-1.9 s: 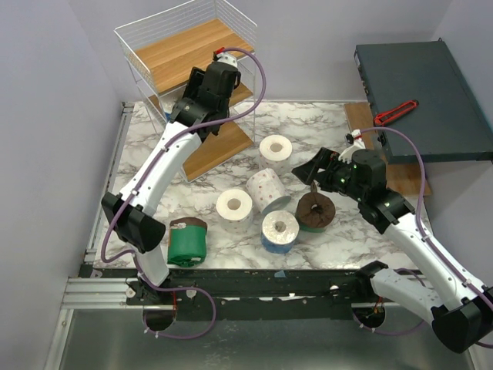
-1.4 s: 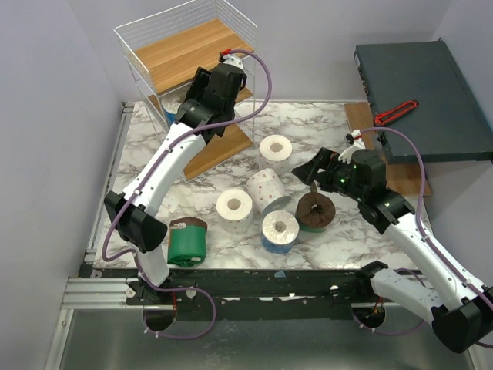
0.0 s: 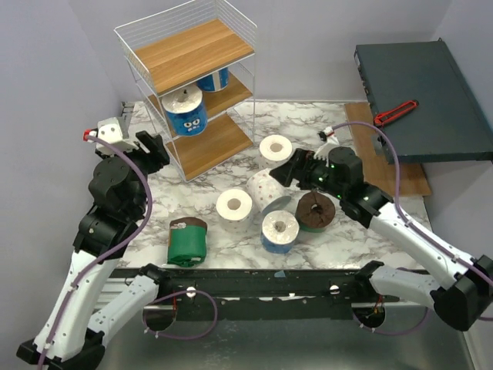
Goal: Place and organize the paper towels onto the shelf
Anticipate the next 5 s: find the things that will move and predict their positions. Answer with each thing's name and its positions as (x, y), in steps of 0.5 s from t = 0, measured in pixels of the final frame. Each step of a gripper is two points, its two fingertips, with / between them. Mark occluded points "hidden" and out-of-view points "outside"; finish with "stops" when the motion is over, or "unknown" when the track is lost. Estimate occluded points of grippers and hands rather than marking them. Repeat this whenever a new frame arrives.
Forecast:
blue wrapped paper roll: (184, 110) (184, 110) (184, 110) (184, 109) (183, 107) (182, 106) (179, 98) (178, 92) (177, 88) stops
robot's left gripper: (139, 141)/(161, 135) (153, 135)/(170, 131) (157, 114)/(171, 112) (162, 105)/(166, 104) (167, 104)/(167, 104) (169, 105)/(169, 105) (170, 105)/(170, 105) (172, 106)/(172, 106) stops
robot's right gripper: (271, 172)/(289, 173) (240, 151)/(259, 146) (223, 145)/(241, 139) (204, 136)/(221, 128) (190, 134)/(209, 124) (182, 125)/(203, 115) (178, 117)/(199, 108) (174, 109)/(197, 101) (175, 101)/(199, 95) (177, 95)/(201, 91) (184, 106)/(207, 100)

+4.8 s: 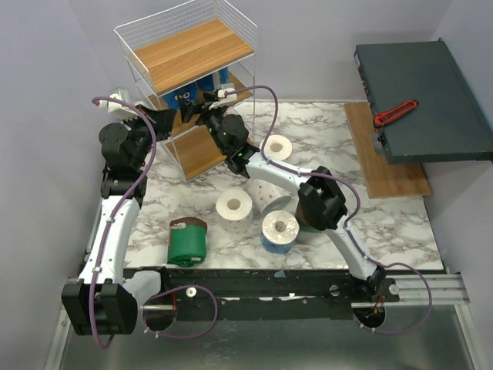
robot's left gripper: (173, 108)/(173, 108) (172, 107)/(172, 107) (171, 108)/(171, 108) (173, 111)/(173, 111) (172, 113)/(172, 113) (170, 116)/(170, 116) (159, 132)/(160, 131) (160, 169)/(183, 162) (172, 188)/(197, 184) (176, 194)/(198, 184) (193, 202)/(214, 196)
robot's right gripper: (180, 99)/(203, 95) (184, 113)/(201, 107) (174, 111)/(186, 105) (173, 105)/(186, 100) (175, 100)/(189, 96) (174, 107)/(192, 99) (183, 135)/(206, 123) (223, 167)/(246, 156) (266, 182)/(295, 180) (294, 165)/(321, 173) (275, 196)/(296, 194)

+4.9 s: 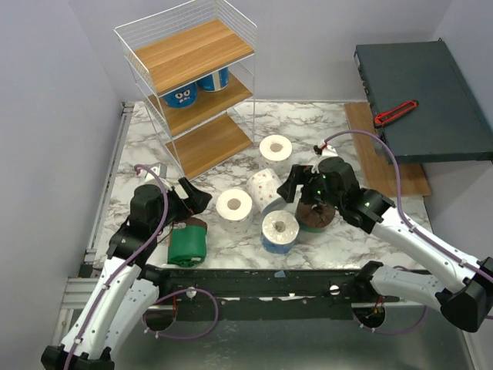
blue wrapped paper roll: (280, 232) (280, 232) (280, 232) (280, 232) (280, 233) (279, 234) (276, 226) (271, 204) (267, 180) (263, 167) (261, 170)
robot's left gripper: (189, 202)/(210, 195) (199, 202)/(218, 198) (200, 206)/(218, 201) (200, 207)/(218, 202) (200, 211)/(219, 205) (200, 211)/(219, 205) (196, 207)/(214, 201) (181, 188)/(202, 182) (174, 178)/(196, 172) (178, 169)/(198, 164) (202, 168)/(216, 174)
robot's right gripper: (279, 189)/(301, 189) (267, 220)/(288, 214) (260, 228)/(279, 220) (262, 234)/(280, 225) (262, 236)/(279, 228) (265, 237)/(276, 231) (260, 227)/(272, 221) (264, 204)/(275, 200) (266, 177)/(274, 175) (271, 164)/(271, 164) (274, 166)/(268, 168)

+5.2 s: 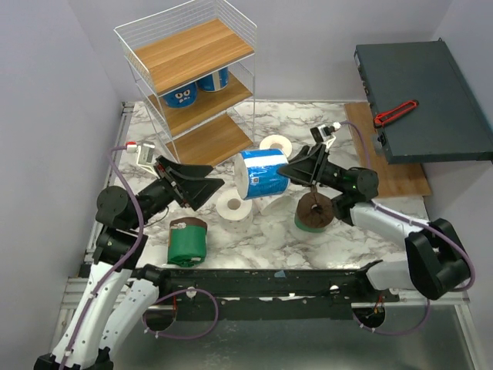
blue wrapped paper roll: (261, 173) (264, 174) (264, 175) (265, 175) (265, 176) (264, 177) (225, 165) (196, 167) (216, 174) (233, 191) (249, 216)
robot's left gripper: (212, 168)/(223, 178) (228, 171)/(234, 182) (239, 174)/(245, 182) (249, 177)/(254, 184) (255, 179)/(258, 183) (255, 180)/(258, 184) (222, 151)/(231, 150) (197, 161)/(206, 153) (215, 167)/(226, 165) (231, 203)/(234, 216) (237, 226)/(237, 239)
robot's right gripper: (277, 169)/(272, 169) (278, 171)/(274, 170) (277, 171)/(273, 171) (277, 172)/(273, 172) (278, 172)/(274, 173) (279, 171)/(273, 173) (291, 159)/(304, 162) (301, 167)/(320, 172) (300, 170)/(320, 174) (301, 173)/(322, 174) (289, 185)/(301, 181)

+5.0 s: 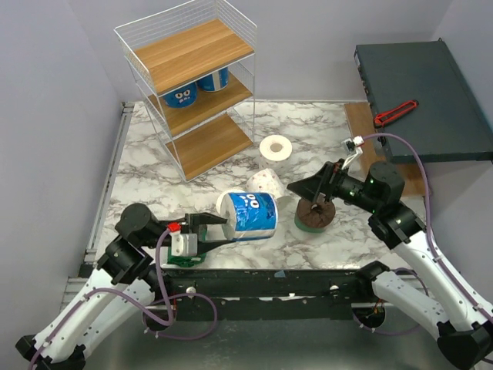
blue wrapped paper roll: (249, 216) (244, 209) (241, 202) (241, 202) (242, 201) (244, 197) (246, 186) (263, 145) (255, 150) (256, 180) (257, 210)
robot's left gripper: (237, 225)/(237, 239) (231, 218)/(234, 230) (230, 216)/(233, 228) (230, 216)/(233, 228) (232, 214)/(235, 226) (234, 213)/(237, 225) (222, 190)/(236, 224) (189, 184)/(214, 207) (179, 191)/(204, 198) (202, 178)/(225, 188) (234, 188)/(253, 203)
robot's right gripper: (289, 185)/(301, 181) (292, 203)/(287, 192) (286, 196)/(280, 188) (278, 191)/(272, 185) (269, 200)/(262, 194) (262, 203)/(257, 199) (261, 189)/(260, 184) (262, 157)/(272, 153) (250, 163)/(258, 154) (260, 214)/(262, 202) (261, 228)/(261, 216)

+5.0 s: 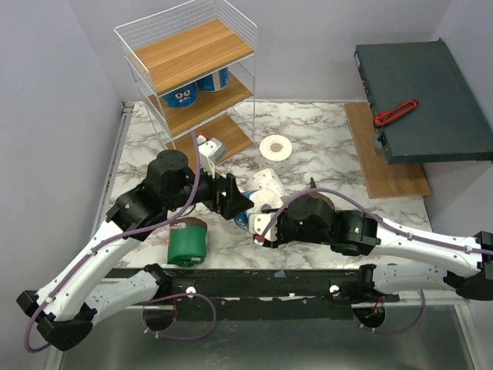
blue wrapped paper roll: (257, 210) (253, 214) (251, 219) (250, 227) (248, 236) (246, 244) (246, 244) (246, 244) (246, 244) (247, 245) (250, 247)
robot's left gripper: (234, 188)/(253, 203) (242, 194)/(260, 207) (250, 201)/(256, 205) (252, 210)/(255, 212) (256, 217)/(262, 219) (242, 199)/(256, 208) (244, 238)/(257, 257) (247, 237)/(260, 256) (248, 240)/(257, 255) (252, 248)/(256, 255) (256, 224)/(260, 231)
robot's right gripper: (261, 228)/(261, 216) (259, 232)/(258, 220) (258, 234)/(257, 222) (256, 246)/(256, 212) (259, 233)/(275, 203) (268, 208)/(292, 197) (289, 201)/(313, 197) (289, 205)/(312, 202) (286, 207)/(310, 203) (288, 206)/(312, 202) (293, 204)/(315, 200)

